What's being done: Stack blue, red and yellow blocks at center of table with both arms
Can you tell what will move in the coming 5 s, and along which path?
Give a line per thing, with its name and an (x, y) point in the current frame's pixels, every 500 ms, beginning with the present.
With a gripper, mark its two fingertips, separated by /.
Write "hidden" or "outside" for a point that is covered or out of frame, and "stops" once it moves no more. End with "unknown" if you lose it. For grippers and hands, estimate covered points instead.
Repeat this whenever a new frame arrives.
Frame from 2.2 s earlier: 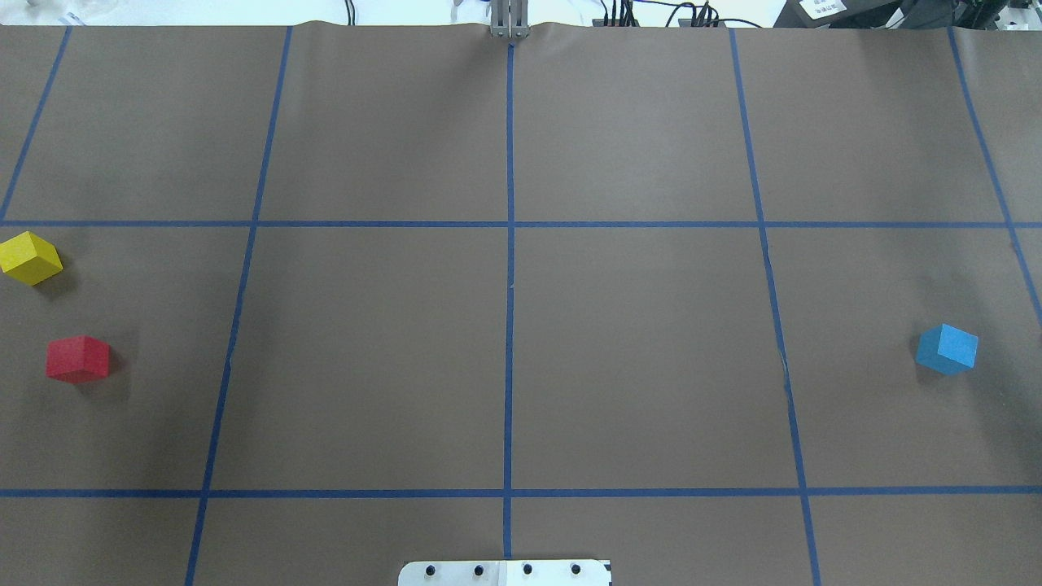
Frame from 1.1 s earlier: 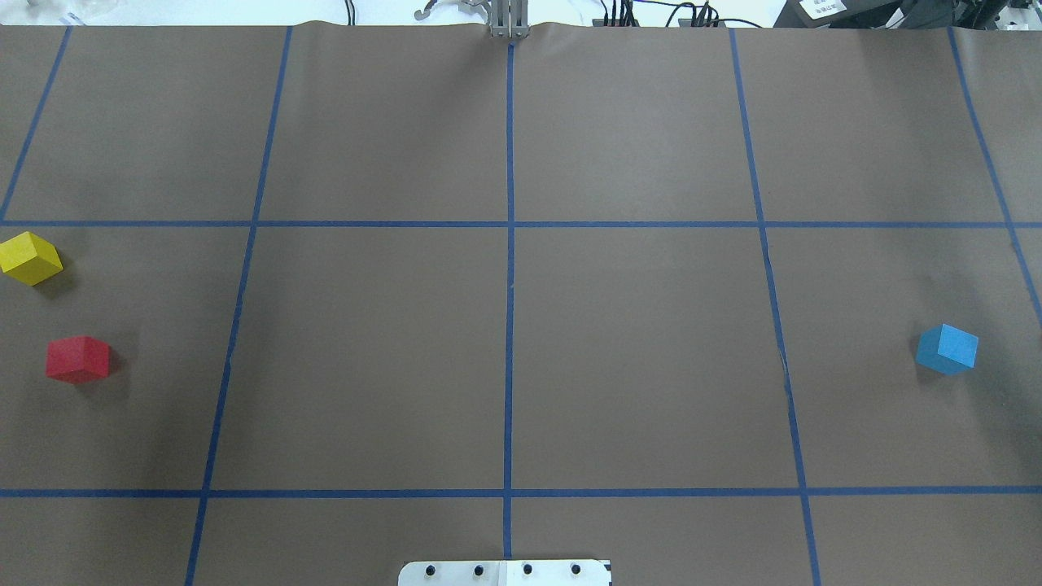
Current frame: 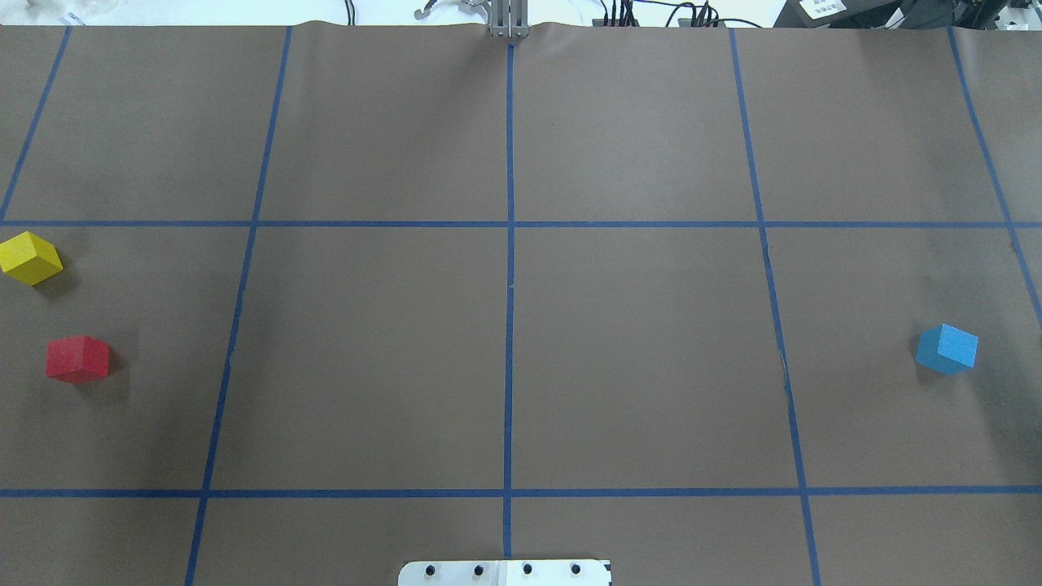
blue cube: (948, 348) (948, 348) (948, 348) (948, 348) (948, 348) (948, 348) (946, 348) (874, 313) (702, 270) (585, 269) (532, 265)
robot's right gripper: outside (1003, 293)/outside (964, 320)/(1022, 334) (940, 338)/(999, 353) (926, 345)/(986, 359) (917, 349)/(975, 362) (921, 351)/(958, 359) (845, 307)/(879, 317) (659, 273)/(694, 281) (545, 269)/(578, 273) (504, 266)/(537, 269)

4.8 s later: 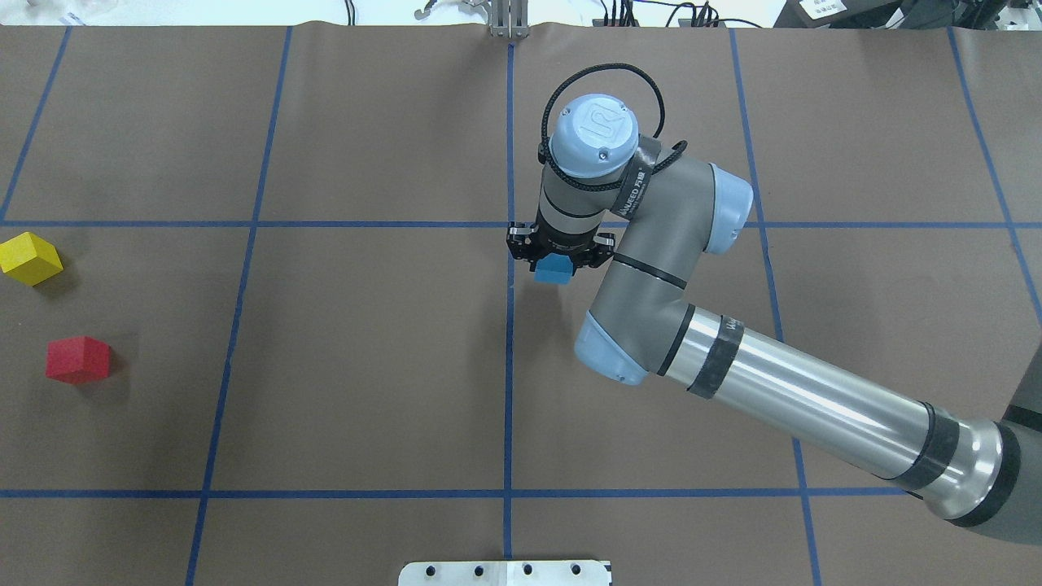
blue cube: (554, 265) (517, 267) (514, 274) (511, 275) (508, 275) (509, 275) (518, 275) (527, 273) stops
robot's left gripper: outside outside outside outside outside outside outside outside outside/(18, 270) (28, 316)/(93, 309) (34, 358)/(99, 347)
robot's right gripper: (519, 264)/(553, 268) (499, 271)/(532, 273) (499, 279)/(532, 281) (497, 280)/(530, 282) (493, 280)/(526, 282) (490, 280)/(530, 282) (493, 269)/(550, 271) (550, 247)/(609, 251) (614, 230)/(676, 237) (727, 227)/(790, 230) (755, 236)/(817, 238)

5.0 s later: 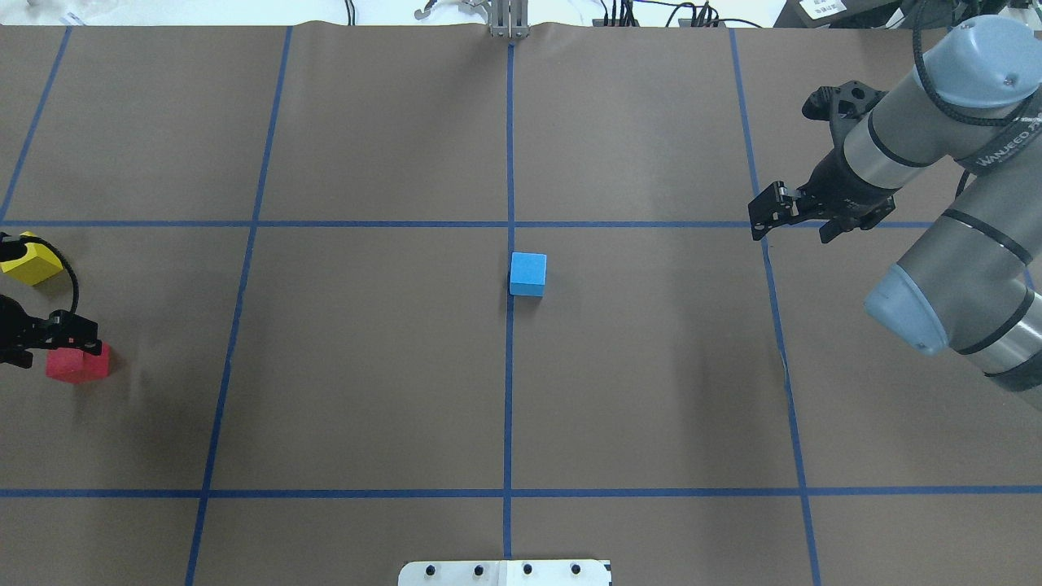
red cube: (78, 360) (78, 360) (78, 360) (79, 359) (126, 324) (210, 282) (326, 270) (441, 259) (542, 250) (538, 253) (533, 257)
robot's left gripper: (34, 359)/(99, 348) (44, 380)/(108, 371) (52, 376)/(108, 369) (60, 374)/(109, 368) (124, 333)/(160, 329) (302, 281)/(340, 280) (497, 259)/(535, 262) (522, 252)/(558, 257) (521, 259)/(557, 265) (518, 261)/(553, 267) (512, 266)/(546, 272)
robot's right gripper: (755, 236)/(818, 238) (760, 238)/(823, 240) (763, 240)/(826, 242) (763, 241)/(826, 243) (774, 236)/(837, 239) (829, 228)/(894, 231) (877, 230)/(943, 229) stops

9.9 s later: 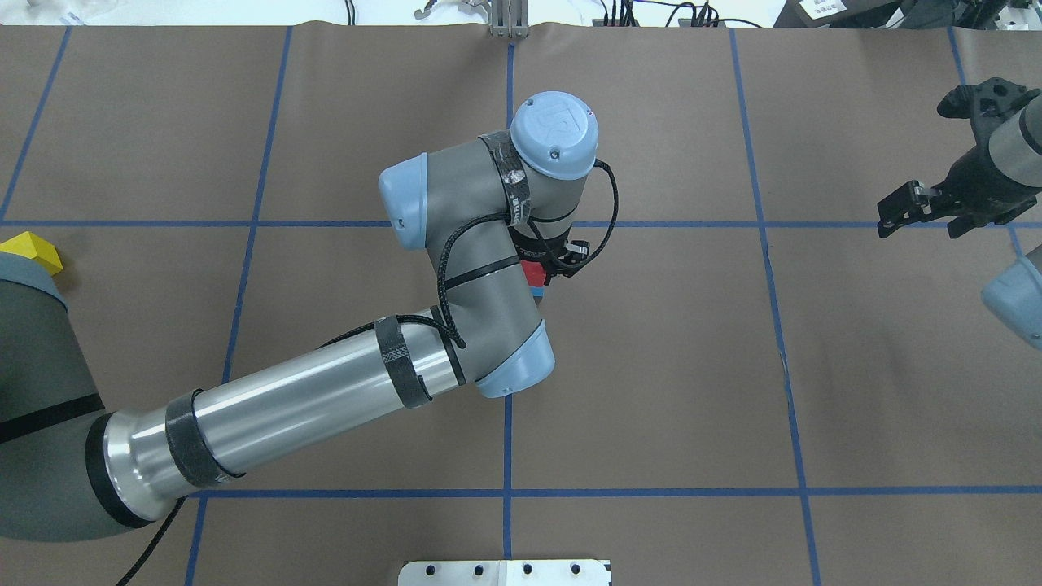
robot's left gripper: (510, 274)/(545, 279) (509, 275)/(544, 280) (509, 275)/(544, 280) (512, 274)/(546, 279) (511, 274)/(546, 280) (501, 267)/(562, 277) (469, 239)/(536, 248) (226, 228)/(291, 250) (20, 224)/(88, 241) outside/(61, 230) outside/(51, 236)

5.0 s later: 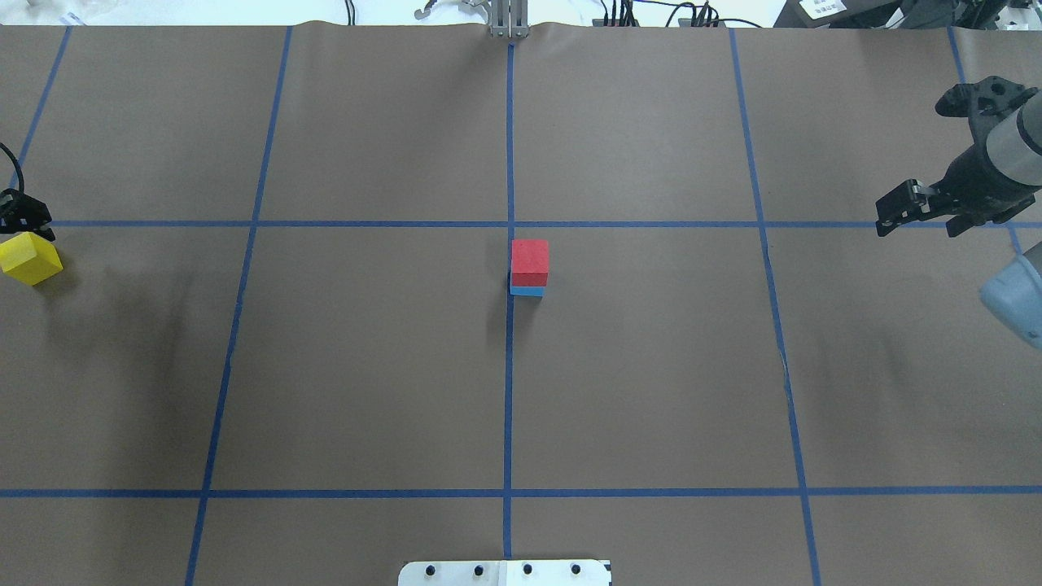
yellow cube: (29, 259) (29, 259) (29, 259) (82, 230) (146, 196) (234, 181) (360, 198) (486, 216) (531, 231) (534, 235) (536, 241)
robot's left gripper: outside/(51, 236) outside/(50, 240) outside/(51, 242) (14, 260)/(56, 242) (112, 185)/(148, 169) (313, 191)/(353, 182) (475, 197)/(516, 197) (504, 219)/(542, 222) (512, 234)/(549, 237) (514, 238)/(552, 240) (515, 243)/(553, 245)

